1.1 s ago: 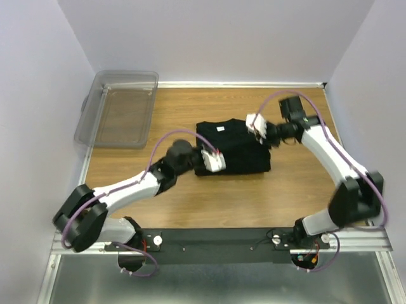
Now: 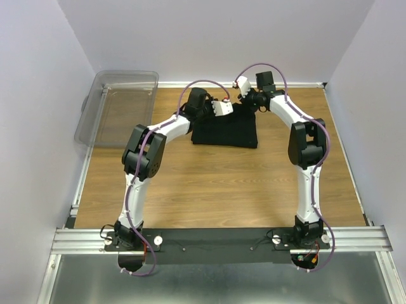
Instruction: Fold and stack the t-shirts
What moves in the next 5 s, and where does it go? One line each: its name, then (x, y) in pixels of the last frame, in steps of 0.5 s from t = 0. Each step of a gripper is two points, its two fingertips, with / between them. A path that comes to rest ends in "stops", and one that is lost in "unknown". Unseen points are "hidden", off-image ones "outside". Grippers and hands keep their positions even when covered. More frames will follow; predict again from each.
black t-shirt: (225, 125) (225, 125) (225, 125) (229, 121) (234, 119) (234, 119) (234, 121) (236, 130) (239, 141) (240, 146) (240, 146)
robot's left gripper: (209, 104)/(209, 106) (188, 66)/(204, 77) (217, 108)/(217, 108) (210, 106)/(210, 106) (203, 105)/(203, 105) (225, 116)/(226, 117) (222, 124)/(223, 124) (228, 140)/(229, 140) (236, 137)/(238, 137) (216, 137)/(218, 137) (205, 129)/(207, 129)
robot's right gripper: (243, 109)/(244, 107) (256, 103)/(262, 100) (232, 110)/(232, 110) (243, 112)/(243, 112) (250, 109)/(251, 109) (254, 104)/(255, 104) (272, 105)/(273, 105) (257, 121)/(260, 120) (254, 145)/(256, 144) (260, 149)/(261, 149) (262, 150)/(264, 150)

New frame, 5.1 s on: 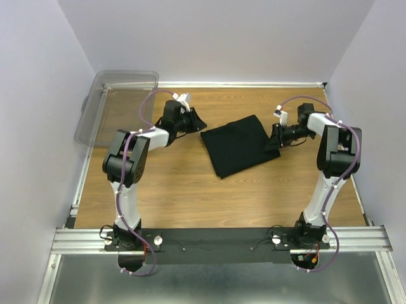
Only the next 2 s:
black t-shirt: (240, 146) (240, 146) (251, 143) (274, 136) (296, 129)
robot's left gripper: (203, 125)/(206, 124) (161, 98)/(175, 102) (142, 128)/(159, 133) (145, 136)/(161, 141) (147, 136)/(164, 141)
robot's right gripper: (264, 149)/(267, 149) (265, 141)/(276, 138) (265, 145)/(265, 145) (316, 126)/(318, 127) (310, 128)/(328, 123)

